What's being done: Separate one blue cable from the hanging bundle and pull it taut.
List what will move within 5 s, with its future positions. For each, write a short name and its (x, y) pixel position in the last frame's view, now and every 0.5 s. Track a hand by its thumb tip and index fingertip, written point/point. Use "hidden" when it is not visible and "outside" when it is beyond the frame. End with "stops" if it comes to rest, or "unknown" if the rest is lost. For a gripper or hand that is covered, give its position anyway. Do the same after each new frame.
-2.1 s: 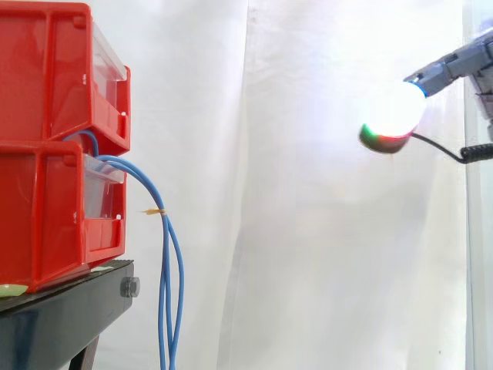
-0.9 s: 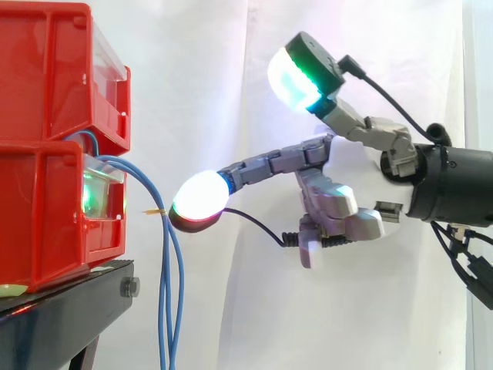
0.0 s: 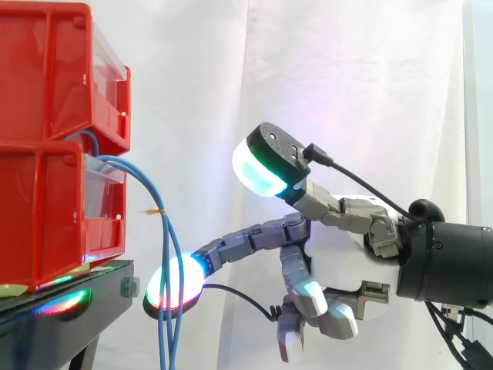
blue cable bundle: (164, 231) (166, 231) (173, 231) (183, 230) (190, 229) (198, 230) (200, 229) (206, 227) (214, 226) (222, 226) (228, 225)
five-fingered robot hand: (246, 170)/(163, 277) (237, 159)/(145, 281) (236, 146)/(129, 281) (242, 133)/(128, 276) (250, 122)/(140, 273) (260, 189)/(190, 338) (258, 184)/(191, 326) (244, 145)/(181, 267) (241, 131)/(186, 236) (237, 119)/(188, 215) (232, 124)/(194, 207)

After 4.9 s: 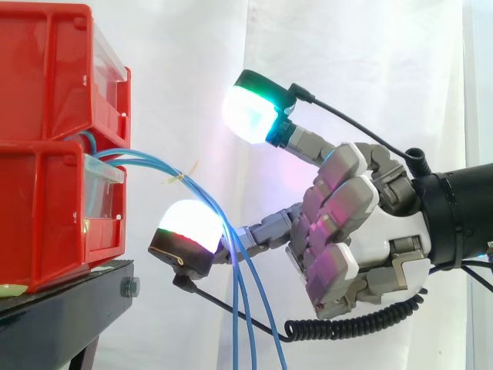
blue cable bundle: (226, 226) (238, 222) (238, 223) (241, 222) (244, 223) (242, 230) (251, 217) (270, 187) (281, 156) (292, 139) (312, 133)
five-fingered robot hand: (235, 116)/(193, 210) (221, 156)/(200, 195) (224, 159)/(208, 201) (229, 189)/(213, 202) (231, 202)/(218, 205) (241, 224)/(235, 233) (255, 219)/(254, 231) (268, 186)/(270, 197) (279, 151)/(282, 162) (295, 132)/(298, 144) (317, 126)/(322, 139)

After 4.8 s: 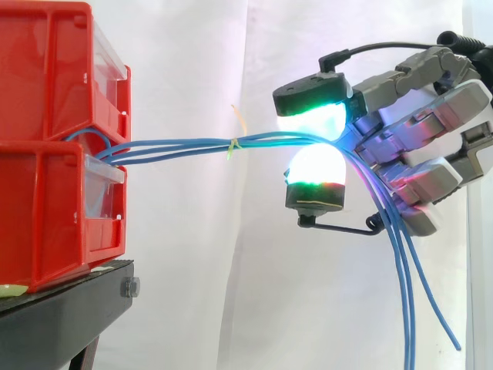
blue cable bundle: (308, 142) (319, 120) (327, 101) (327, 114) (323, 122) (320, 116) (318, 112) (318, 110) (318, 112) (319, 116) (322, 117)
five-fingered robot hand: (313, 136)/(317, 149) (324, 111)/(329, 124) (333, 90)/(337, 103) (336, 105)/(341, 118) (334, 114)/(339, 129) (327, 109)/(334, 124) (326, 78)/(332, 122) (323, 69)/(330, 122) (322, 92)/(332, 122) (326, 100)/(334, 122) (322, 93)/(334, 125)

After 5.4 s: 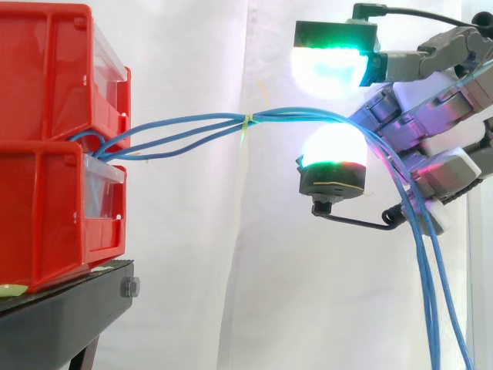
blue cable bundle: (324, 119) (320, 120) (319, 120) (324, 121) (324, 124) (324, 127) (317, 135) (317, 137) (313, 140) (311, 143) (309, 144)
five-fingered robot hand: (319, 87)/(334, 128) (339, 113)/(334, 128) (347, 112)/(332, 129) (318, 83)/(332, 130) (336, 103)/(329, 131) (354, 122)/(327, 132) (316, 76)/(328, 132) (332, 116)/(328, 133) (351, 120)/(327, 135) (337, 120)/(327, 135) (324, 113)/(327, 135)

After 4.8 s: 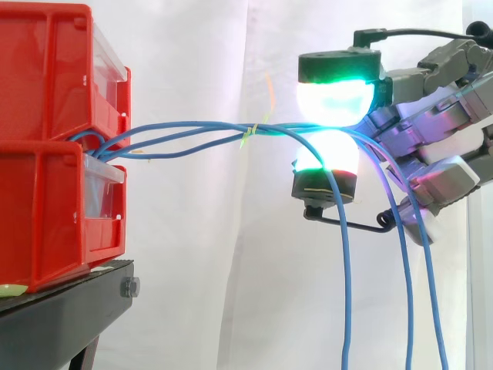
blue cable bundle: (310, 144) (308, 144) (307, 143) (304, 145) (303, 146) (303, 144) (303, 146) (302, 147) (302, 144) (300, 145) (297, 144)
five-fingered robot hand: (328, 120)/(327, 135) (317, 103)/(327, 134) (306, 93)/(327, 133) (325, 116)/(326, 132) (324, 115)/(325, 132) (317, 106)/(325, 131) (321, 116)/(324, 132) (334, 119)/(323, 131) (344, 120)/(322, 129) (331, 117)/(320, 129) (335, 116)/(319, 127)

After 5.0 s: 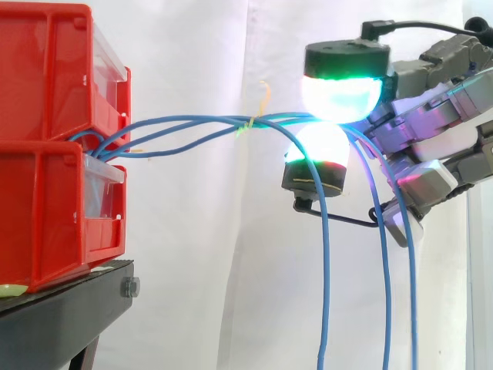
five-fingered robot hand: (335, 116)/(319, 127) (313, 112)/(319, 126) (316, 115)/(319, 126) (315, 112)/(319, 128) (315, 102)/(319, 128) (322, 101)/(319, 128) (315, 104)/(320, 130) (317, 110)/(320, 132) (319, 116)/(320, 133) (322, 121)/(320, 135) (327, 123)/(319, 136)

